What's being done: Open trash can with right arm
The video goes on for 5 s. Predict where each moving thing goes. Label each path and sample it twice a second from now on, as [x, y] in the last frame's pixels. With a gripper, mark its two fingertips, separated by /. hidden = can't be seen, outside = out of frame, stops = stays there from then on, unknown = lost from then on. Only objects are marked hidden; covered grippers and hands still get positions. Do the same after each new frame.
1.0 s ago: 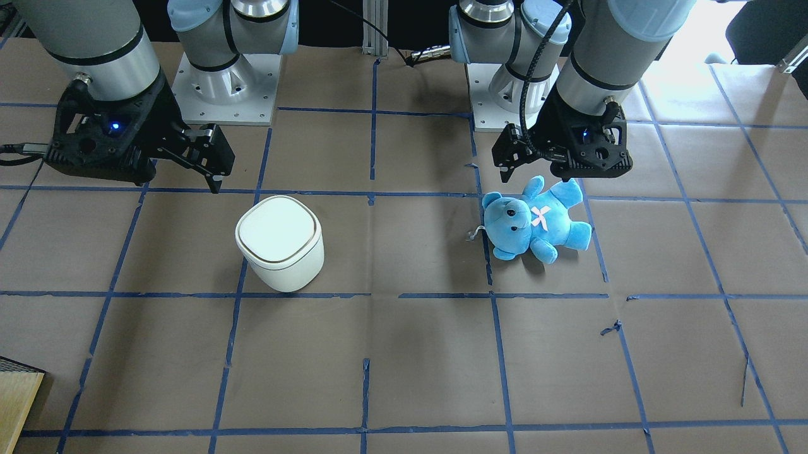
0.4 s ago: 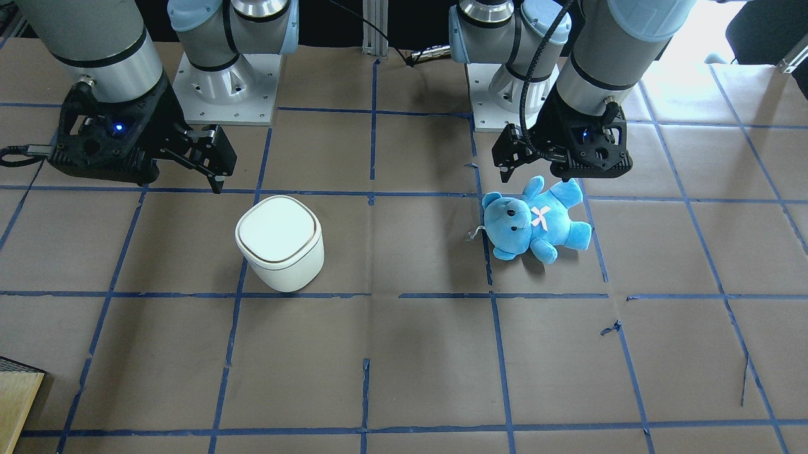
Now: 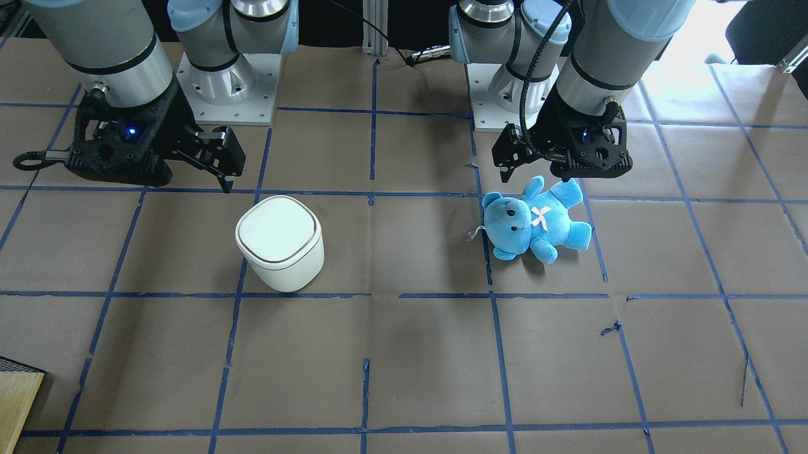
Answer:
white trash can lid: [276, 228] [276, 228] [276, 228] [276, 228] [276, 228] [269, 217] [260, 204] stops
robot's right gripper: [229, 188]/[164, 181] [274, 205]/[245, 201] [285, 233]/[285, 233] [292, 236]/[292, 236] [292, 234]/[292, 234] [270, 228]/[239, 223] [198, 173]/[128, 162] [197, 160]/[126, 151] [220, 158]/[152, 153] stops

